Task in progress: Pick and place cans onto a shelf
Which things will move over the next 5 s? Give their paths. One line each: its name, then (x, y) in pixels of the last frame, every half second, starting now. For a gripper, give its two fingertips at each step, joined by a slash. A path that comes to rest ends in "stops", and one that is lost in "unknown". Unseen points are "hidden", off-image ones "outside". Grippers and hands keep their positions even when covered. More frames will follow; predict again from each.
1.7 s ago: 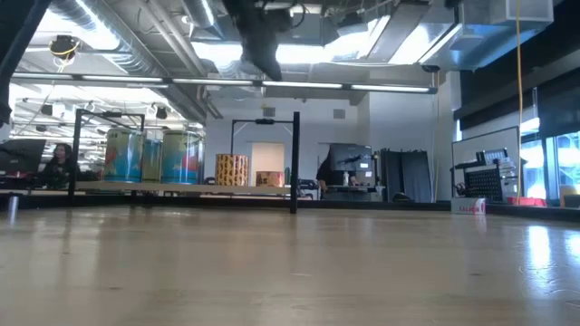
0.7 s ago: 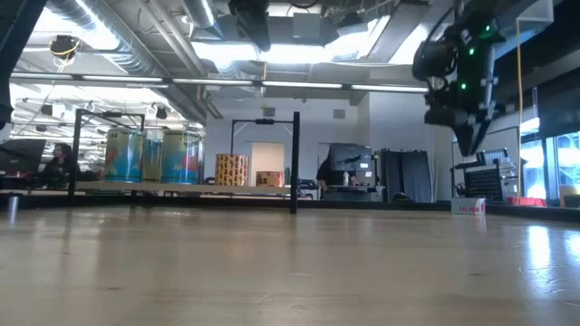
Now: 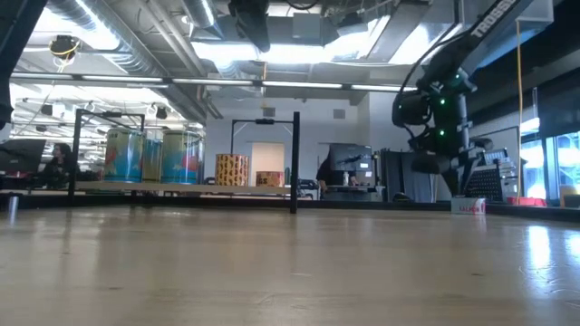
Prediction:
light blue salmon can: (469, 206) (469, 206) (470, 206) (466, 204) (447, 201) (418, 200) (389, 199) (373, 207) (369, 213) stops
robot's right gripper: (456, 195)/(461, 193) (457, 201)/(462, 198) (461, 206)/(466, 204) (458, 206)/(459, 205) (441, 205)/(442, 204) (400, 186)/(400, 186) (388, 177)/(388, 177) (401, 214)/(401, 214) (376, 166)/(365, 165) (372, 15)/(362, 19) outside

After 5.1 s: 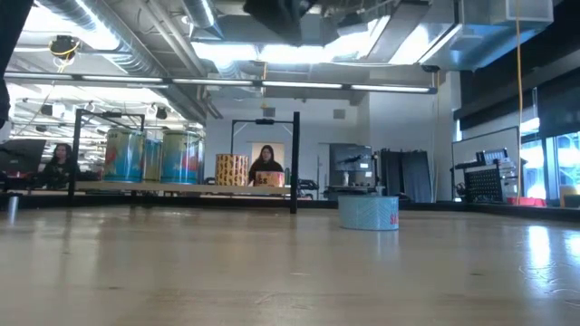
light blue salmon can: (369, 213) (369, 213) (369, 213) (369, 213) (369, 213) (369, 213) (369, 213) (378, 213) stops
robot's left gripper: (296, 45)/(293, 44) (311, 27)/(309, 26) (342, 64)/(338, 63) (355, 155)/(347, 157) (350, 190)/(342, 192) (357, 188)/(350, 190) (360, 187)/(354, 188) (367, 200)/(362, 202) (375, 197)/(370, 199) (376, 193)/(373, 195) (377, 191)/(375, 193)

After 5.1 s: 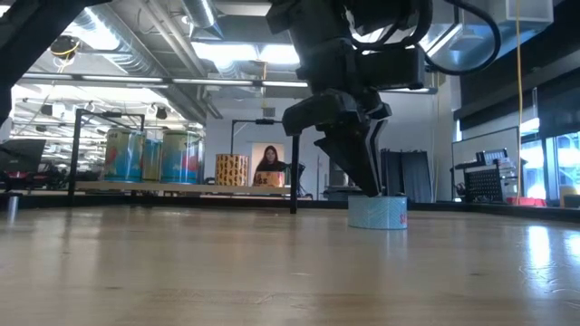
light blue salmon can: (378, 212) (377, 212) (377, 211) (377, 211) (377, 211) (376, 211) (368, 210) (332, 181) (280, 109) (265, 103) (264, 125)
robot's left gripper: (377, 191)/(375, 193) (377, 194)/(374, 195) (377, 189)/(375, 191) (374, 190)/(372, 192) (373, 193)/(371, 195) (373, 203)/(371, 204) (366, 208)/(365, 209) (332, 196)/(332, 196) (289, 102)/(289, 101) (274, 89)/(274, 89) (273, 113)/(274, 113)

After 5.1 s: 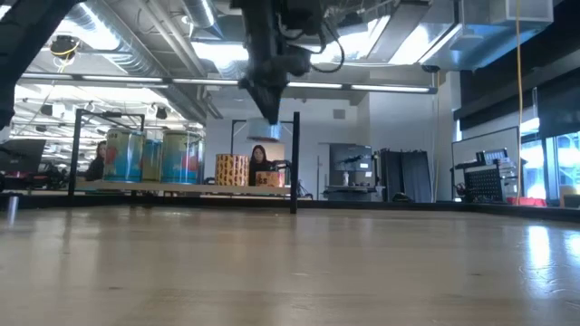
light blue salmon can: (264, 129) (263, 146) (263, 161) (270, 170) (268, 173) (267, 173) (267, 173) stops
robot's left gripper: (273, 121)/(274, 121) (281, 137)/(282, 137) (270, 161)/(270, 161) (274, 168)/(274, 168) (267, 168)/(268, 168) (268, 167)/(269, 168) (268, 167)/(269, 168) (265, 166)/(266, 166) (278, 99)/(278, 99) (271, 27)/(271, 27) outside

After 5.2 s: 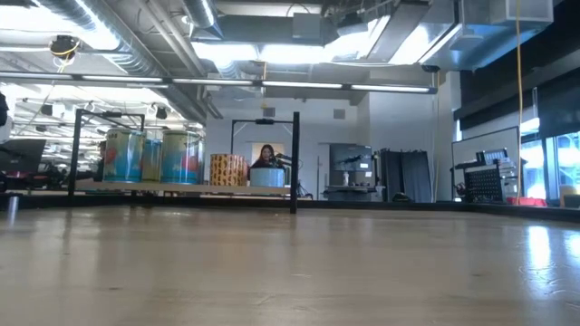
robot's left gripper: outside outside outside outside outside (137, 24)/(137, 24) (128, 18)/(128, 18) (142, 56)/(142, 56) (137, 64)/(137, 64) (139, 75)/(139, 75) (143, 78)/(143, 78)
robot's right gripper: outside outside outside outside outside (494, 33)/(493, 33) (498, 76)/(498, 76) (494, 81)/(494, 82) (505, 84)/(504, 85) stops

